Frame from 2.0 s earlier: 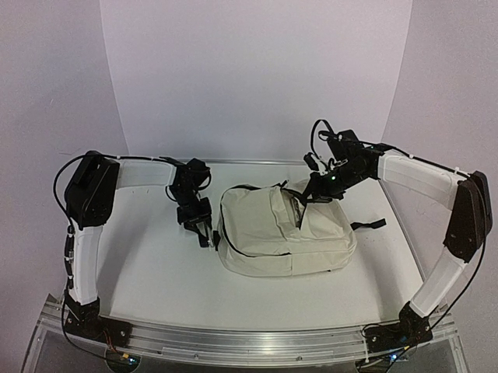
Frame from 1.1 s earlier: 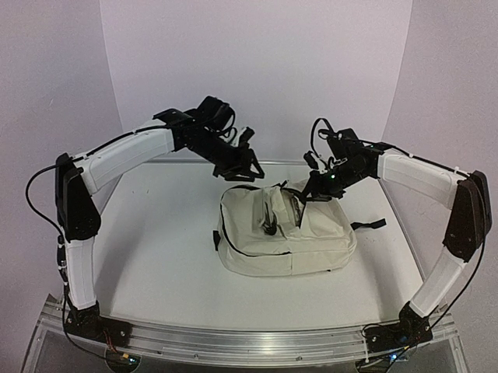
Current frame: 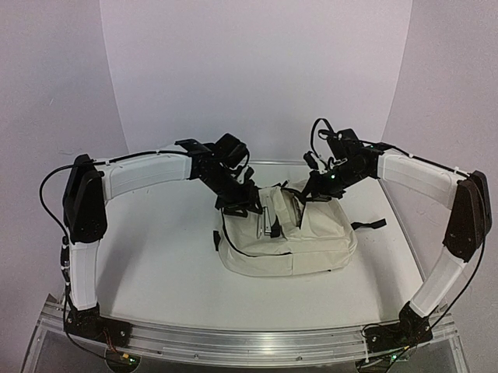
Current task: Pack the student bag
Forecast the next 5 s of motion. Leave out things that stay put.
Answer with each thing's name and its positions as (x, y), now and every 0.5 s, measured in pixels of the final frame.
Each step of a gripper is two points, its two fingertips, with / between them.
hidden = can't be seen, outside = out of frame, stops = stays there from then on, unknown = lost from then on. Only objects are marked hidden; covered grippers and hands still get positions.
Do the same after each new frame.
black and silver stapler: (268, 221) (266, 223) (265, 222) (269, 223) (274, 222) (277, 222) (283, 217) (290, 214) (297, 211) stops
robot's left gripper: (247, 215)/(261, 212) (258, 218)/(261, 218) (259, 217)/(260, 217) (265, 216)/(266, 216) (277, 207)/(277, 206) (272, 224)/(273, 224) (282, 206)/(282, 206) (284, 210)/(284, 210) (295, 198)/(296, 197) (283, 202)/(289, 198) (302, 200)/(303, 199)

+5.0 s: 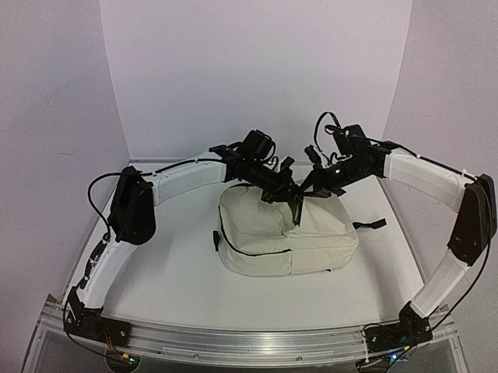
robot's left gripper: (302, 200)/(303, 199) (295, 211)/(301, 209) (278, 204)/(283, 202) (299, 218)/(301, 217) (288, 222)/(299, 219) (265, 192)/(283, 189) (259, 200)/(281, 199) (267, 200)/(294, 200) (265, 207)/(281, 208) (272, 197)/(272, 197) (263, 190)/(284, 188)
robot's right gripper: (298, 193)/(298, 193) (297, 193)/(297, 193) (297, 193)/(297, 193) (297, 194)/(297, 194) (295, 204)/(299, 205) (297, 209)/(302, 210) (299, 208)/(306, 209) (296, 208)/(305, 209) (296, 209)/(304, 210) (296, 210)/(301, 211) (293, 199)/(297, 199)

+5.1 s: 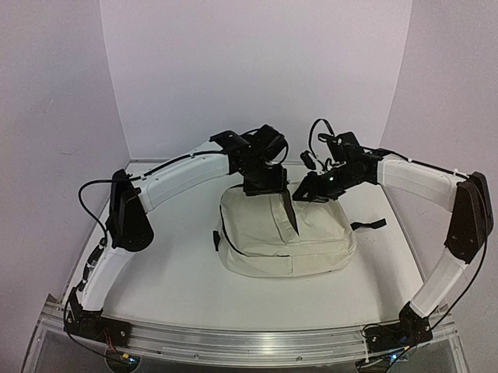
beige backpack: (284, 232) (284, 232) (283, 232) (282, 233) (280, 233) (276, 231) (265, 235) (257, 239) stops
robot's left gripper: (262, 192)/(284, 191) (259, 206)/(281, 205) (258, 203)/(282, 202) (268, 202)/(269, 202) (266, 193)/(266, 193) (262, 195)/(263, 195) (260, 197)/(260, 197) (266, 195)/(267, 195) (264, 193)/(265, 193) (255, 181)/(271, 185) (289, 184)/(302, 197)
robot's right gripper: (294, 198)/(298, 198) (296, 198)/(298, 199) (293, 209)/(293, 209) (294, 212)/(294, 212) (281, 228)/(285, 228) (294, 167)/(310, 167) (300, 205)/(312, 205) (283, 255)/(292, 252) (303, 204)/(312, 204) (303, 201)/(310, 204) (312, 214)/(321, 220)

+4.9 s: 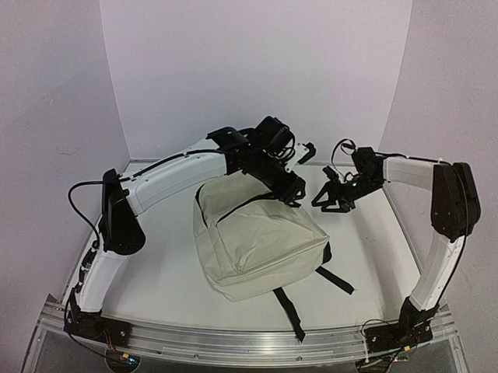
robot's left gripper: (287, 184)/(301, 196) (293, 194)/(301, 208) (294, 205)/(300, 219) (296, 215)/(296, 216) (292, 195)/(292, 195) (281, 182)/(281, 182) (266, 181)/(266, 181) (263, 178)/(263, 178) (268, 175)/(268, 175) (261, 174)/(274, 174) (265, 178)/(278, 177)
robot's right gripper: (313, 204)/(322, 210) (305, 230)/(313, 236) (303, 232)/(311, 239) (303, 230)/(311, 237) (303, 224)/(311, 231) (300, 206)/(309, 213) (296, 201)/(304, 206) (290, 199)/(298, 203) (281, 202)/(288, 204) (280, 201)/(285, 202) (280, 201)/(284, 202)

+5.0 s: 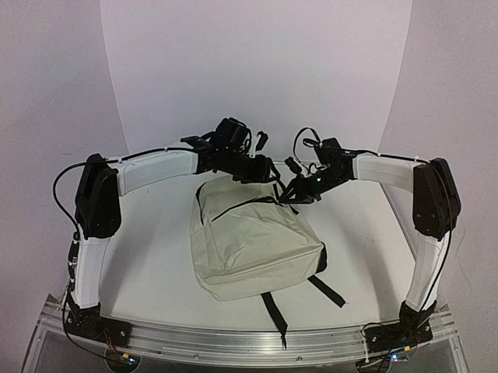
beige backpack: (252, 238) (252, 238) (252, 238) (252, 238) (253, 237) (255, 234) (260, 231) (265, 230) stops
robot's left gripper: (265, 178)/(278, 177) (270, 192)/(274, 192) (273, 190)/(273, 190) (274, 188)/(274, 188) (269, 190)/(269, 190) (249, 196)/(249, 196) (219, 206)/(219, 206) (206, 215)/(206, 215) (207, 217)/(220, 215) (198, 169)/(223, 162) (214, 183)/(232, 179)
robot's right gripper: (280, 201)/(284, 202) (280, 201)/(284, 202) (286, 199)/(297, 205) (283, 207)/(288, 211) (287, 208)/(287, 208) (292, 205)/(292, 205) (298, 204)/(298, 204) (300, 204)/(300, 204) (304, 201)/(310, 203) (321, 190)/(337, 189) (324, 249)/(340, 239)

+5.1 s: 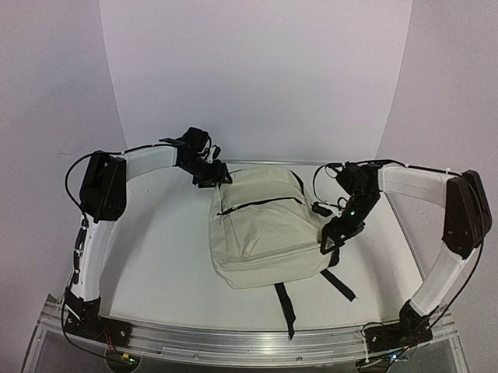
beige backpack: (268, 228) (266, 222) (263, 215) (264, 214) (272, 203) (269, 197) (252, 218) (276, 227) (274, 224) (272, 218) (272, 218)
robot's left gripper: (217, 186)/(230, 182) (204, 212)/(205, 212) (195, 206)/(216, 198) (207, 203)/(220, 197) (257, 141)/(257, 141) (231, 141)/(231, 141) (225, 208)/(241, 205) (193, 177)/(221, 164) (217, 221)/(233, 214) (226, 198)/(247, 200) (252, 262)/(259, 280)
robot's right gripper: (323, 251)/(338, 241) (311, 219)/(328, 210) (316, 193)/(334, 188) (313, 208)/(329, 207) (316, 218)/(332, 219) (324, 215)/(339, 217) (325, 222)/(340, 226) (326, 227)/(343, 233) (309, 203)/(326, 212) (317, 192)/(333, 198) (325, 198)/(341, 206)

